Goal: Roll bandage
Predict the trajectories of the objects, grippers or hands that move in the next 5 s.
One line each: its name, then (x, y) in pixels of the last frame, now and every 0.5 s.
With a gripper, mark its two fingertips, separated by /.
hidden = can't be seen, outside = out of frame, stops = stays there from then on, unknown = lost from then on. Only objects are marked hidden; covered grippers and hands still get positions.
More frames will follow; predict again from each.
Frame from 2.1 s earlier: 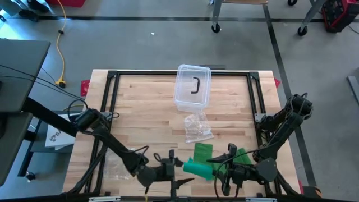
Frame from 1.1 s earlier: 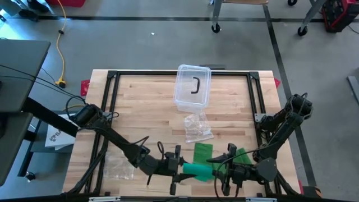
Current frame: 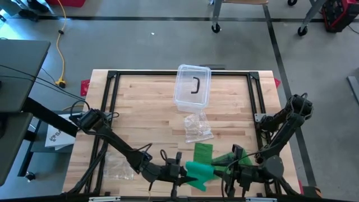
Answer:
teal bandage: (200, 174) (201, 176) (208, 185) (204, 183) (204, 182) (200, 182) (193, 179) (196, 175) (200, 179) (204, 183) (203, 183)
robot's left gripper: (198, 180)/(198, 180) (196, 179)/(196, 179) (199, 182)/(199, 182) (205, 180)/(205, 180) (206, 161)/(206, 162) (204, 164)/(204, 173) (193, 170)/(193, 179) (191, 166)/(191, 179) (196, 181)/(194, 195) (198, 173)/(197, 187) (194, 173)/(193, 186)
robot's right gripper: (210, 170)/(211, 165) (214, 174)/(214, 174) (223, 185)/(223, 185) (218, 185)/(218, 185) (219, 195)/(219, 195) (214, 189)/(214, 189) (200, 175)/(200, 175) (210, 175)/(210, 175) (208, 179)/(208, 179) (218, 191)/(218, 191) (215, 185)/(215, 185)

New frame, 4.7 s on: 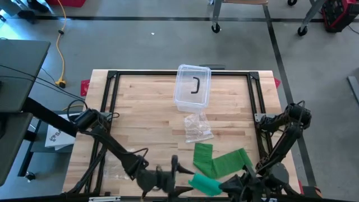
teal bandage: (205, 185) (202, 183) (197, 185) (194, 180) (193, 180) (193, 182) (193, 185) (194, 188) (191, 183) (200, 176) (197, 175)
robot's left gripper: (195, 175)/(194, 188) (186, 168)/(187, 179) (180, 161)/(184, 172) (186, 166)/(189, 176) (187, 168)/(190, 178) (187, 172)/(189, 181) (191, 180)/(192, 189) (193, 181)/(193, 191) (187, 173)/(189, 183) (180, 167)/(183, 174) (181, 167)/(183, 173)
robot's right gripper: (218, 188)/(218, 188) (215, 185)/(215, 185) (207, 176)/(207, 176) (204, 172)/(204, 172) (203, 171)/(203, 171) (202, 173)/(202, 171) (201, 176)/(201, 171) (200, 176)/(201, 171) (202, 173)/(202, 173) (211, 166)/(211, 166) (206, 166)/(206, 166)

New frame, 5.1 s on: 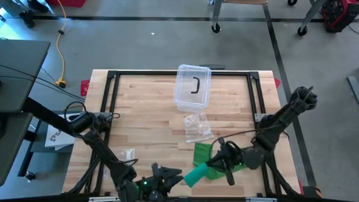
teal bandage: (196, 175) (191, 178) (187, 183) (186, 183) (184, 182) (179, 178) (179, 171) (178, 164) (178, 159) stops
robot's left gripper: (182, 172)/(184, 177) (173, 164)/(177, 171) (176, 174)/(178, 185) (170, 173)/(171, 184) (170, 173)/(171, 183) (168, 160)/(170, 170) (172, 154)/(173, 163) (172, 150)/(173, 159) (172, 152)/(172, 156) (172, 151)/(172, 154) (171, 149)/(172, 152)
robot's right gripper: (205, 165)/(205, 165) (202, 157)/(202, 156) (191, 168)/(191, 165) (188, 177)/(185, 170) (187, 178)/(183, 172) (181, 163)/(181, 163) (182, 156)/(182, 155) (183, 155)/(183, 154) (186, 156)/(185, 150) (183, 166)/(183, 159) (186, 172)/(186, 171)

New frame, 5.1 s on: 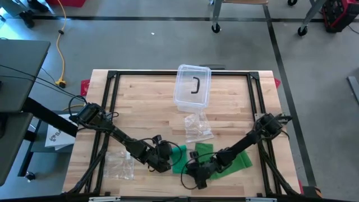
teal bandage: (178, 159) (176, 165) (171, 168) (171, 167) (171, 166) (171, 163) (171, 159) (171, 159) (171, 160) stops
robot's left gripper: (170, 148)/(172, 152) (170, 154)/(171, 157) (168, 164)/(168, 168) (167, 165)/(168, 171) (162, 165)/(163, 171) (166, 169)/(167, 175) (174, 163)/(175, 169) (175, 158)/(177, 165) (173, 161)/(175, 167) (172, 164)/(173, 171) (171, 164)/(172, 170)
robot's right gripper: (187, 174)/(187, 174) (180, 179)/(180, 179) (177, 171)/(177, 171) (178, 164)/(178, 164) (178, 161)/(178, 161) (178, 157)/(178, 157) (178, 154)/(178, 154) (178, 154)/(178, 154) (178, 151)/(178, 151) (177, 151)/(179, 145) (187, 152)/(187, 147)

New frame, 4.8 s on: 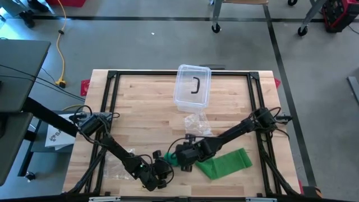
teal bandage: (172, 159) (175, 157) (176, 156) (176, 156) (176, 155) (177, 158) (180, 170) (180, 165) (175, 156) (171, 149) (171, 149)
robot's left gripper: (171, 164)/(173, 170) (171, 164)/(172, 170) (178, 164)/(180, 170) (181, 162)/(181, 167) (173, 154)/(172, 162) (173, 153)/(172, 158) (175, 170)/(176, 173) (178, 165)/(179, 167) (168, 154)/(168, 155) (166, 150)/(167, 150) (166, 149)/(167, 150)
robot's right gripper: (180, 156)/(181, 151) (189, 160)/(189, 155) (190, 161)/(191, 156) (190, 163)/(191, 158) (190, 164)/(190, 159) (192, 171)/(193, 166) (197, 187)/(196, 181) (192, 179)/(190, 174) (186, 172)/(184, 167) (180, 152)/(179, 148) (178, 149)/(178, 145)

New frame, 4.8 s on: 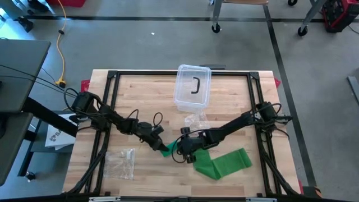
robot's right gripper: (178, 149)/(177, 145) (179, 150)/(179, 147) (183, 157)/(183, 157) (185, 158)/(185, 158) (179, 162)/(179, 161) (178, 163)/(177, 159) (178, 161)/(178, 160) (181, 170)/(181, 170) (174, 150)/(174, 150) (180, 165)/(180, 165) (175, 153)/(175, 153)

